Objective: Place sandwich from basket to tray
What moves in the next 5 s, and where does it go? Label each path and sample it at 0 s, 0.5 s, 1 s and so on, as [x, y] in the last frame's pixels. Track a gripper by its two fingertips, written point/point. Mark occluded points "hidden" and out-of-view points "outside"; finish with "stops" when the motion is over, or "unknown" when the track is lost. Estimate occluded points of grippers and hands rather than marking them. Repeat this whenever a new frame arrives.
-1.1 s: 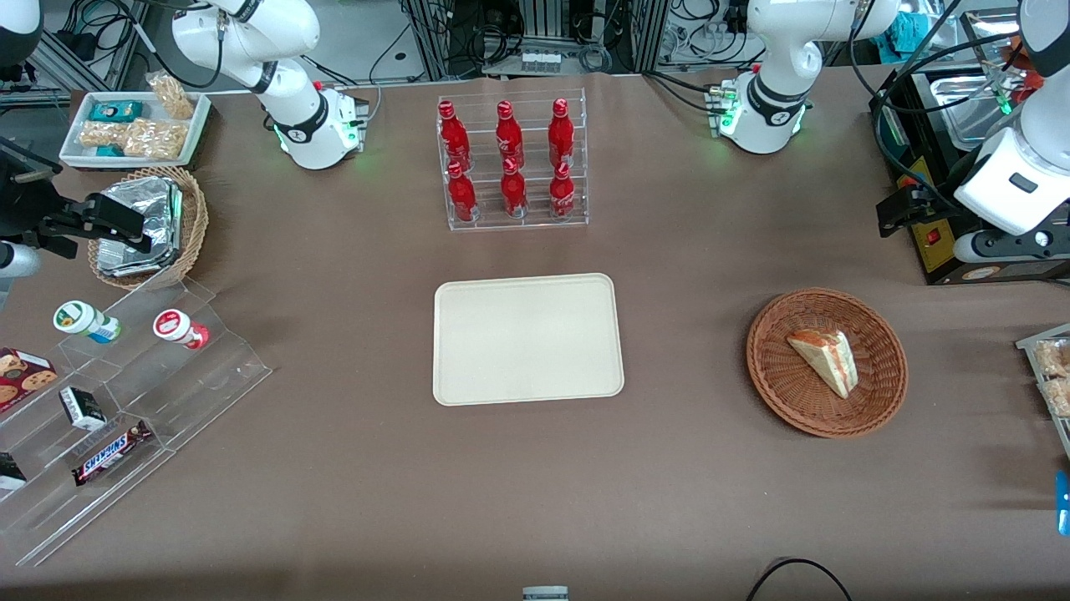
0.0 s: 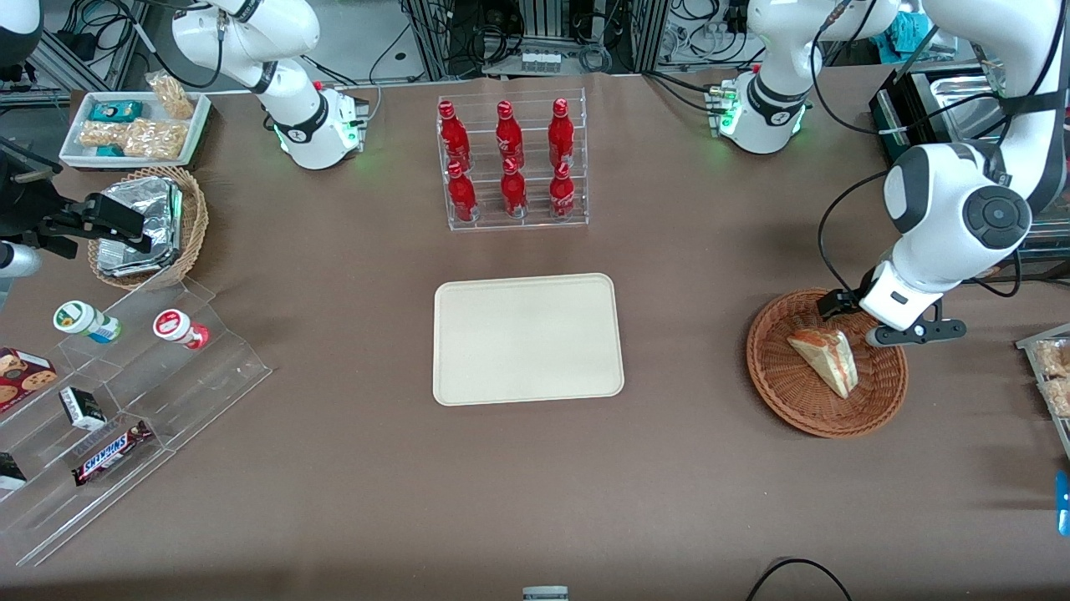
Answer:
triangular sandwich: [826, 359] [826, 359] [826, 359] [826, 356] [761, 348] [630, 335] [555, 330] [525, 330] stops
gripper: [826, 317]/[876, 311] [835, 347]/[865, 316] [826, 362]/[847, 326] [827, 357]/[835, 343] [769, 331]/[777, 327] [626, 310]/[633, 309] [543, 313]/[550, 312] [520, 315]/[527, 314] [520, 320]/[526, 318] [501, 319]/[536, 310] [585, 301]/[637, 284]

